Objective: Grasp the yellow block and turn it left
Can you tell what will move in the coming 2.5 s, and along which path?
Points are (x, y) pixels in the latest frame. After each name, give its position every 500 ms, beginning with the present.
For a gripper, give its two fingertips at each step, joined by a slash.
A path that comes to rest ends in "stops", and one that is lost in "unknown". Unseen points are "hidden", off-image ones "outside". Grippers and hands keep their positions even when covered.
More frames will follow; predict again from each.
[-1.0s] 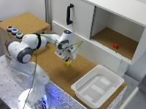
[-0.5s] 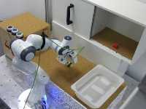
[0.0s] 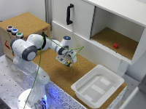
gripper: (71, 63)/(66, 59) (70, 63)/(67, 61) (71, 61)/(69, 59) (70, 60)/(68, 59) (69, 61)/(67, 61) (69, 62)/(67, 64)

